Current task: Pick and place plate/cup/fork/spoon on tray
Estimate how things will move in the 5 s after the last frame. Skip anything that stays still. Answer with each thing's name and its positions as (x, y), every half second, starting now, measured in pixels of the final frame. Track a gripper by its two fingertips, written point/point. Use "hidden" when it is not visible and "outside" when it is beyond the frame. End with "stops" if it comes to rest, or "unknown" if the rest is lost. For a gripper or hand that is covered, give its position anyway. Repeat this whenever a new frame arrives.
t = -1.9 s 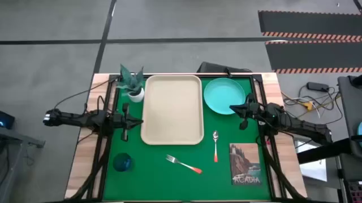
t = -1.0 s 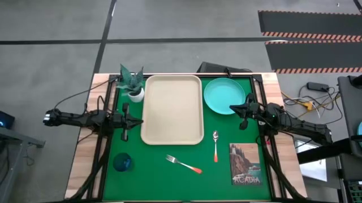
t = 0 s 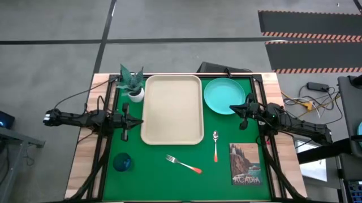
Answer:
robot's left gripper: (144, 122)/(144, 122) (144, 122)/(144, 122) (144, 122)/(144, 122) (144, 122)/(144, 122) (139, 116)/(139, 116) (137, 112)/(137, 112) (143, 104)/(143, 104) (164, 114)/(164, 114) (170, 143)/(170, 143) (135, 167)/(135, 167) (132, 168)/(132, 168)
robot's right gripper: (229, 108)/(229, 108) (229, 108)/(229, 108) (229, 108)/(229, 108) (229, 108)/(229, 108) (230, 106)/(230, 106) (232, 105)/(232, 104) (235, 103)/(235, 103) (233, 104)/(233, 104) (233, 104)/(233, 104) (233, 104)/(233, 104) (231, 107)/(231, 106)

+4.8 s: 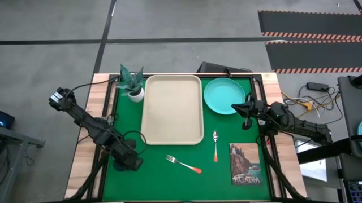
blue translucent cup: (123, 162) (123, 162) (123, 162) (123, 162) (122, 163) (125, 161) (146, 148) (167, 135) (150, 126) stops
robot's left gripper: (129, 169)/(129, 169) (130, 173)/(130, 173) (127, 172)/(131, 175) (125, 171)/(129, 175) (125, 170)/(129, 173) (127, 171)/(127, 172) (146, 168)/(146, 169) (162, 139)/(162, 139) (154, 133)/(154, 133) stops

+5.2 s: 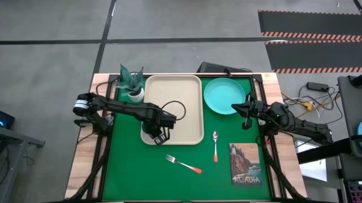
robot's left gripper: (153, 132)/(155, 135) (157, 127)/(158, 130) (170, 129)/(171, 133) (161, 130)/(161, 134) (151, 120)/(151, 124) (149, 120)/(150, 123) stops
robot's right gripper: (230, 106)/(231, 106) (230, 106)/(231, 106) (230, 106)/(231, 106) (234, 105)/(234, 105) (233, 100)/(233, 100) (227, 101)/(227, 101) (223, 105)/(223, 105) (210, 107)/(210, 107) (205, 108)/(205, 108) (214, 110)/(214, 110) (211, 113)/(213, 110)

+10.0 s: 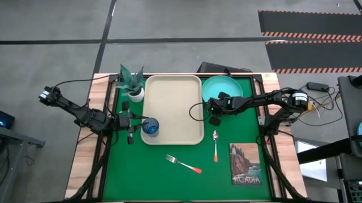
turquoise plate: (222, 94) (220, 91) (216, 86) (203, 85) (187, 88) (181, 89) (181, 90) (180, 89) (178, 89) (177, 91) (176, 92)
robot's right gripper: (210, 109)/(210, 109) (211, 107)/(211, 107) (208, 102)/(208, 102) (196, 102)/(196, 102) (182, 104)/(182, 104) (179, 105)/(179, 105) (178, 105)/(178, 105) (177, 105)/(177, 105) (176, 104)/(176, 104) (174, 107)/(174, 107) (175, 109)/(175, 109)

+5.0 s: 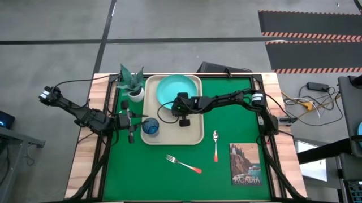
robot's right gripper: (175, 109)/(175, 109) (175, 109)/(175, 109) (175, 110)/(175, 109) (175, 111)/(175, 107) (180, 106)/(181, 102) (196, 90)/(196, 90) (197, 91)/(197, 91) (193, 90)/(193, 90) (189, 89)/(189, 89) (189, 88)/(189, 88) (184, 95)/(184, 95)

